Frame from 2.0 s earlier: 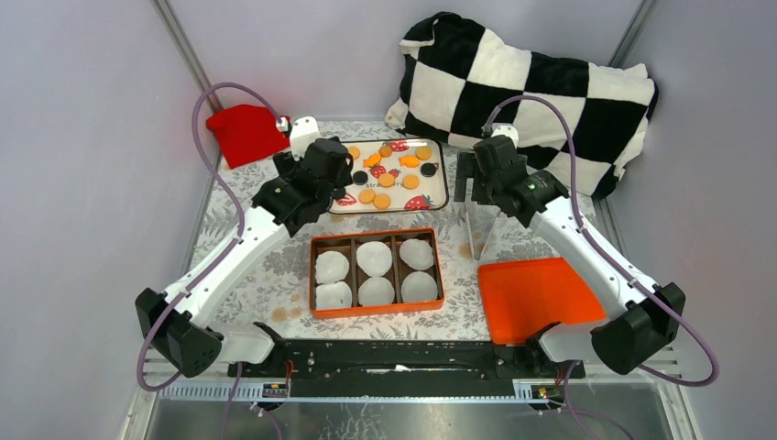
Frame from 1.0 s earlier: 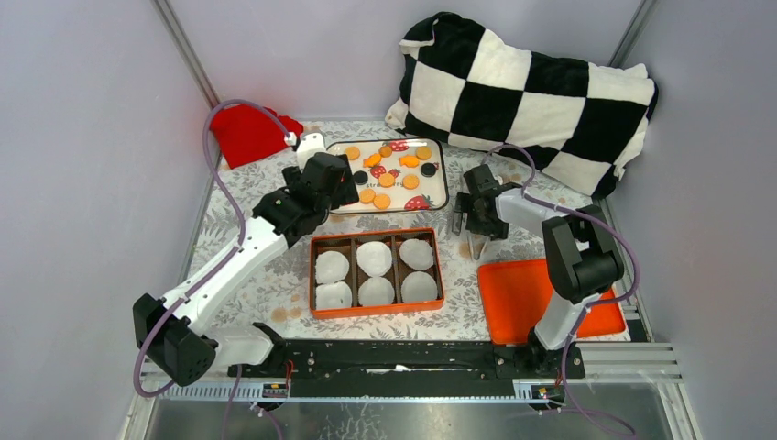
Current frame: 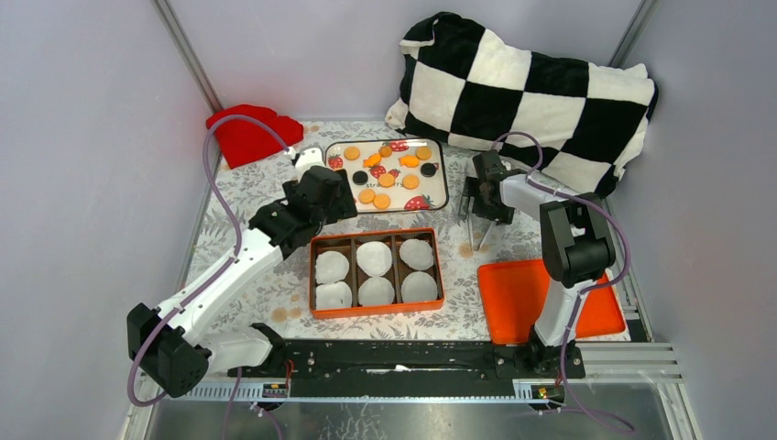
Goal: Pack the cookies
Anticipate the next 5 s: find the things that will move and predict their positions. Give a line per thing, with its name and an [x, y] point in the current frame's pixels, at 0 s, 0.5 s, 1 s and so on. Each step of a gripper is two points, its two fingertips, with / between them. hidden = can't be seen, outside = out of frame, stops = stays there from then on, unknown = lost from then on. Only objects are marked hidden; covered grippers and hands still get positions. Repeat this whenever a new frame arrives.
metal tongs with white handles: [481, 215] [480, 222] [463, 212] [445, 201] [432, 196] [427, 197] [422, 198] [412, 201] [364, 255] [359, 265] [357, 271]
round orange cookie: [410, 181] [410, 181] [410, 181] [410, 181] [410, 181] hidden hidden [393, 181] [337, 238] [334, 252] [333, 264]
robot's left gripper: [317, 208]/[349, 201] [318, 209]/[350, 202] [323, 209]/[355, 201] [317, 205]/[350, 197] [310, 203]/[343, 193] [309, 204]/[342, 195] [309, 205]/[341, 196] [304, 203]/[334, 193] [259, 187]/[283, 168] [265, 195]/[291, 176] [267, 196]/[293, 177]
robot's right gripper: [466, 218]/[495, 224] [474, 227]/[488, 229] [466, 199]/[487, 200] [449, 205]/[464, 203] [425, 216]/[442, 212] [418, 212]/[433, 209] [422, 209]/[435, 206] [411, 207]/[424, 203] [363, 262]/[376, 252] [355, 285]/[367, 275] [354, 282]/[367, 271]

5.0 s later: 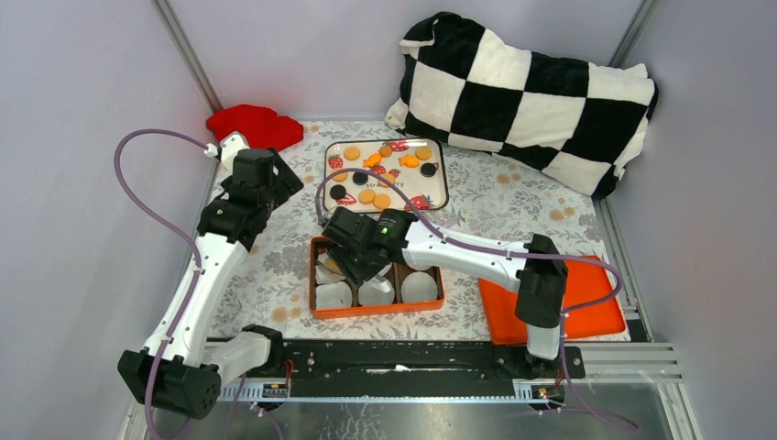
metal tongs with white handles: [356, 273] [369, 240] [392, 214] [398, 215] [401, 215] [403, 215] [393, 220] [388, 215] [389, 203] [390, 193] [390, 193]
robot's left gripper: [267, 196]/[293, 177] [272, 196]/[297, 178] [273, 196]/[299, 178] [273, 199]/[299, 181] [274, 199]/[300, 182] [279, 200]/[305, 183] [279, 200]/[305, 182] [278, 202]/[304, 185] [280, 204]/[305, 187] [282, 206]/[308, 189] [320, 202]/[344, 188]
robot's right gripper: [353, 282]/[367, 271] [362, 242]/[372, 235] [390, 220]/[406, 212] [396, 226]/[413, 219] [403, 222]/[403, 222] [403, 218]/[409, 215] [392, 235]/[404, 229] [378, 229]/[396, 221] [388, 213]/[413, 202] [394, 216]/[419, 206] [394, 218]/[419, 206]

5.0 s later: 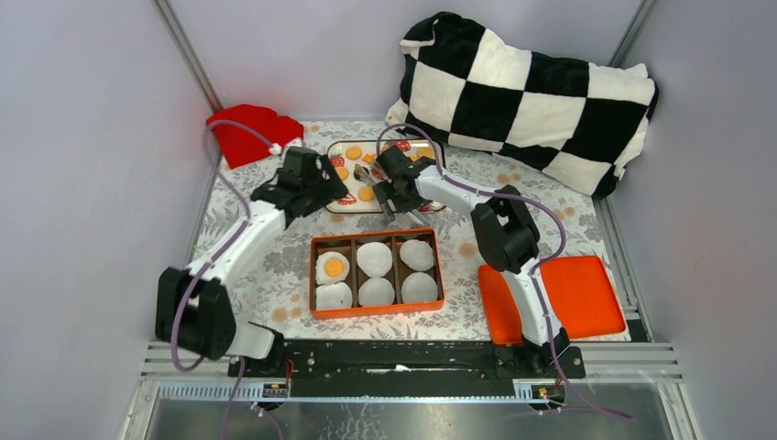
metal tongs with white handles: [390, 193] [392, 194] [393, 196] [393, 196] [393, 200] [394, 201] [400, 193] [425, 170] [454, 196] [476, 221] [496, 238]
robot's left gripper: [321, 202]/[345, 188] [352, 199]/[366, 192] [364, 188]/[378, 181] [374, 195]/[385, 190] [379, 193]/[382, 192] [373, 194]/[375, 193] [375, 182]/[378, 181] [389, 174]/[402, 169] [400, 167]/[400, 167] [394, 181]/[394, 181] [394, 184]/[394, 184]
robot's right gripper: [394, 218]/[420, 206] [402, 189]/[426, 180] [404, 198]/[420, 192] [404, 197]/[411, 195] [404, 201]/[404, 201] [410, 200]/[410, 200] [411, 188]/[411, 188] [437, 167]/[437, 167] [473, 196]/[473, 196] [496, 232]/[496, 232] [498, 236]/[513, 234]

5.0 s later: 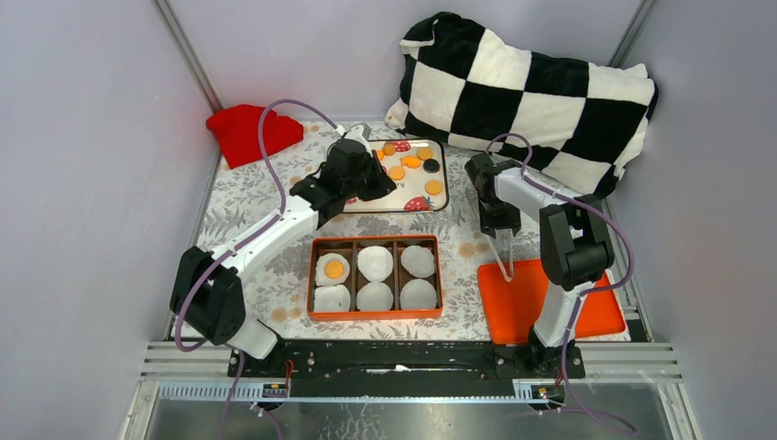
metal tongs with white handles: [498, 239] [498, 239] [494, 239] [489, 221] [466, 209] [430, 201] [415, 196] [410, 190] [408, 200] [405, 222] [399, 278]
round orange cookie: [396, 174] [396, 174] [396, 174] [396, 174] [396, 174] [396, 174] [396, 174] hidden hidden [379, 198] hidden
robot's left gripper: [394, 184]/[394, 184] [394, 185]/[394, 185] [391, 194]/[391, 194] [391, 196]/[391, 196] [381, 193]/[381, 193] [331, 182]/[335, 180] [326, 188]/[330, 186] stops
robot's right gripper: [497, 236]/[514, 234] [486, 230]/[517, 230] [478, 252]/[506, 252] [485, 251]/[495, 251] [467, 225]/[480, 223] [427, 206]/[440, 203] [411, 219]/[426, 214] [409, 213]/[422, 208] [413, 205]/[424, 201] [408, 222]/[420, 216] [402, 291]/[413, 282]

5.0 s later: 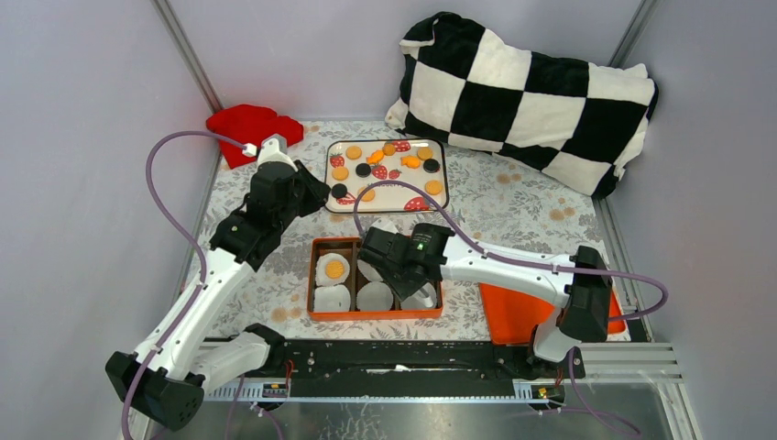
metal tongs with white handles: [399, 278] [398, 281] [398, 269] [396, 241] [408, 229] [421, 222] [419, 217] stops
robot's left gripper: [323, 188]/[328, 186] [322, 188]/[328, 186] [323, 189]/[330, 186] [323, 189]/[329, 186] [320, 190]/[326, 187] [321, 190]/[328, 187] [329, 197]/[335, 194] [333, 198]/[339, 195] stops
robot's right gripper: [402, 291]/[413, 282] [400, 293]/[415, 282] [390, 268]/[403, 259] [389, 237]/[405, 227] [394, 231]/[411, 221] [429, 231]/[451, 220] [437, 235]/[460, 222] [434, 230]/[446, 223] [438, 230]/[443, 227] [446, 208]/[446, 208] [447, 205]/[462, 202]

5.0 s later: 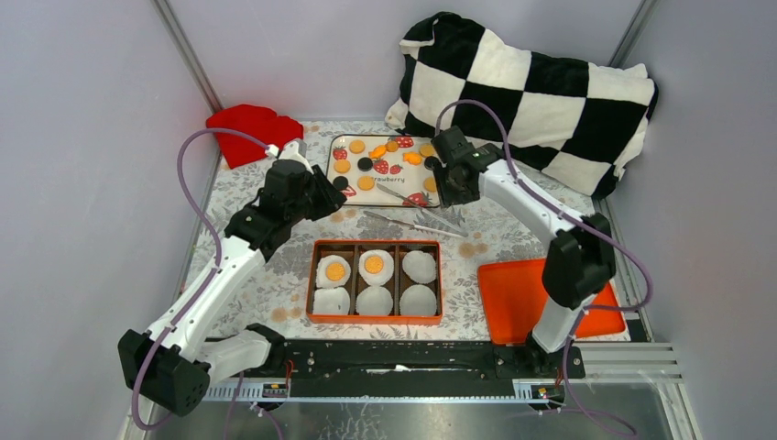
metal tongs with white handles: [415, 215] [422, 207] [430, 206] [454, 218] [479, 229] [490, 229] [499, 239] [507, 244] [516, 244] stops
round orange cookie: [335, 271] [335, 271] [335, 271] [335, 271] [335, 271] [337, 257] [338, 246] stops
round orange cookie: [374, 264] [374, 264] [374, 264] [374, 264] [374, 264] [376, 251] [377, 240] stops
orange box with white paper cups: [375, 282] [375, 282] [375, 282] [375, 282] [375, 282] [376, 268] [376, 257] stops
robot's left gripper: [338, 198]/[345, 196] [338, 198]/[344, 196] [338, 198]/[344, 196] [345, 198]/[346, 198] [367, 246]/[367, 246] [378, 242]/[378, 242] [370, 225]/[370, 225] [393, 208]/[393, 208] [380, 205]/[380, 205] [377, 214]/[377, 214] [373, 223]/[373, 223]
robot's right gripper: [447, 205]/[462, 202] [438, 225]/[450, 221] [442, 221]/[443, 221] [472, 214]/[473, 213] [490, 240]/[490, 240] [500, 238]/[501, 238] [509, 256]/[513, 256] [499, 248]/[527, 248] [502, 250]/[528, 252] [504, 232]/[535, 235] [503, 246]/[535, 249]

